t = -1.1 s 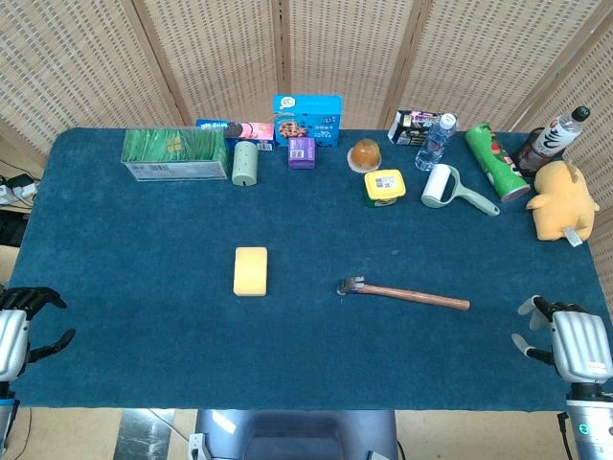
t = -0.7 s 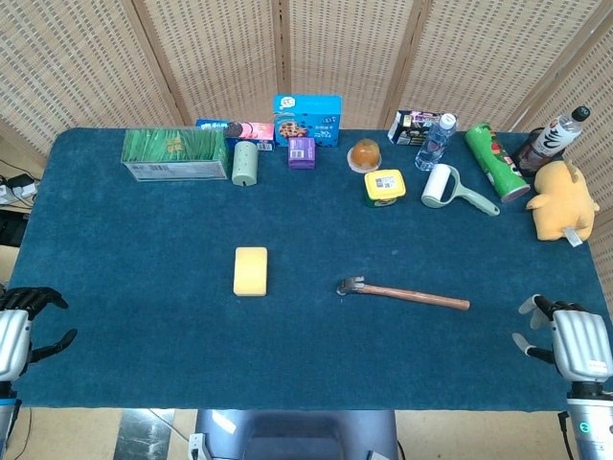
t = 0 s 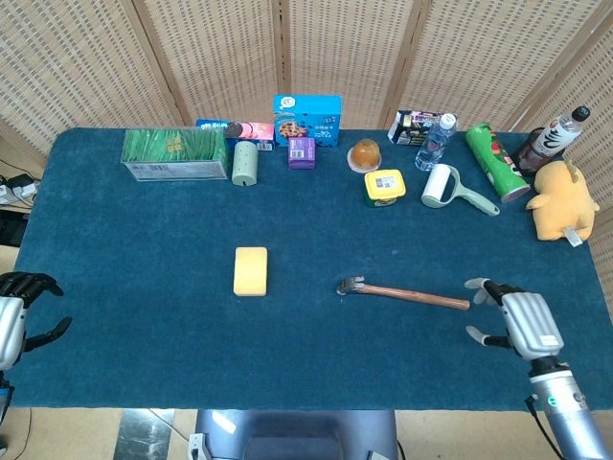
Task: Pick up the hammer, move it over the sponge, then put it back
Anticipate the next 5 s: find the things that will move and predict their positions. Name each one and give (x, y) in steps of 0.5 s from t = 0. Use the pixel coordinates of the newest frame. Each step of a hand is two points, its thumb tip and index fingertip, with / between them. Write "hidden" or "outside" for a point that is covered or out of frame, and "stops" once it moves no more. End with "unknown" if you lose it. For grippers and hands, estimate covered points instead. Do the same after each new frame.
claw hammer with wooden handle: (400, 293) (400, 293) (400, 293) (400, 293) (401, 291) (395, 284) (358, 277) (334, 273) (318, 278) (306, 281) (303, 277)
left robot hand: (70, 319)/(62, 294) (75, 308)/(67, 282) (71, 307)/(63, 282) (55, 310)/(46, 286) (41, 315)/(30, 290) (35, 318)/(24, 293) (38, 319)/(27, 294) (31, 322)/(21, 297) (19, 329)/(8, 304) (15, 332)/(4, 307) (21, 331)/(9, 307)
right robot hand: (468, 329)/(466, 285) (412, 315)/(402, 267) (395, 309)/(385, 264) (390, 304)/(384, 276) (386, 297)/(385, 280) (372, 287)/(375, 274) (338, 281)/(343, 267) (314, 277)/(318, 263) (299, 283)/(298, 268) (287, 286)/(285, 270) (282, 279)/(287, 265)

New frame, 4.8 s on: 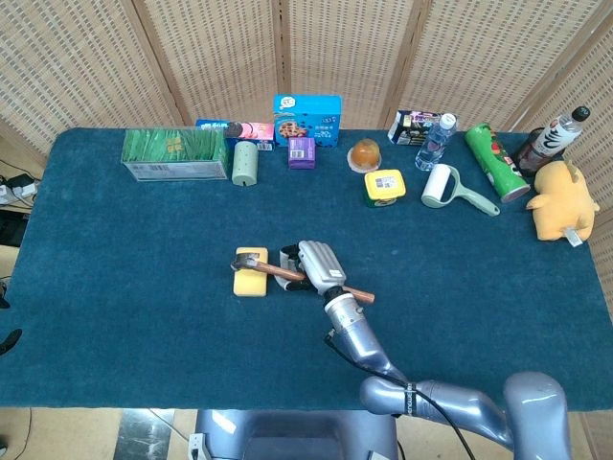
claw hammer with wooden handle: (300, 277) (309, 277) (315, 280) (338, 273) (369, 273) (390, 280) stops
left robot hand: (20, 331)/(9, 307) (22, 331)/(11, 307) (22, 331)/(11, 307) (30, 330)/(19, 306) (38, 330)/(28, 306) (43, 331)/(34, 307) (45, 331)/(37, 307) (48, 331)/(39, 307) (48, 333)/(38, 309) (60, 333)/(52, 310) (60, 339)/(52, 315)
right robot hand: (279, 279)/(284, 264) (286, 280)/(291, 265) (297, 289)/(290, 272) (319, 281)/(315, 264) (348, 280)/(346, 263) (370, 289)/(366, 270) (374, 287)/(367, 266) (379, 283)/(371, 259) (407, 263)/(411, 254) (461, 282)/(468, 278) (500, 308)/(509, 307)

